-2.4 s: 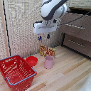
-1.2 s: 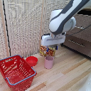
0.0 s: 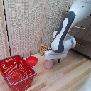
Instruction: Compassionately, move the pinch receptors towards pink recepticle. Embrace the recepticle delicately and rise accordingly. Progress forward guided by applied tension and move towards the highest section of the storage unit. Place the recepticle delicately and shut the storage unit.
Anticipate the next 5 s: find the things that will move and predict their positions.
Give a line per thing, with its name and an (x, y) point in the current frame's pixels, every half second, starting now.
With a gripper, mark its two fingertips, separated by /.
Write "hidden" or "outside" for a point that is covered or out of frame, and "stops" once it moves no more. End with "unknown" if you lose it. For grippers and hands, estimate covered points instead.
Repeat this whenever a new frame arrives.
pink cup: (49, 62) (50, 63) (51, 63) (52, 61) (53, 57) (52, 50) (52, 39) (54, 27) (55, 16) (56, 3) hidden
gripper: (59, 61)/(52, 63) (59, 62)/(53, 63) (56, 62)/(55, 63) (56, 61)/(56, 61) (57, 56)/(57, 56) (57, 49)/(57, 49) (55, 38)/(55, 38) (57, 28)/(56, 28) (60, 17)/(59, 17) (60, 4)/(60, 4) outside

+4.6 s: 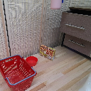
pink cup: (56, 1) hidden hidden hidden (75, 0) (79, 2) hidden hidden hidden hidden hidden
gripper: (61, 2)/(61, 2) outside outside outside outside outside (87, 6)/(87, 6) (89, 6)/(82, 8) (87, 2)/(76, 7) outside/(74, 4) outside/(73, 6)

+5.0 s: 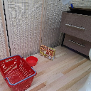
brown fabric drawer with metal handle: (77, 25) (77, 25) (77, 25) (77, 25) (77, 25) (77, 25) (77, 25) (77, 25) (77, 25) (81, 23) (83, 22)
gripper: outside/(73, 6) (80, 3)/(72, 11) (78, 6)/(71, 16) (72, 14)/(67, 23) (69, 18)/(65, 26) (69, 19)/(65, 27) (73, 23)/(69, 30) (75, 25)/(72, 32) (76, 25)/(75, 27) (80, 23)/(80, 24) (84, 21)/(84, 22)

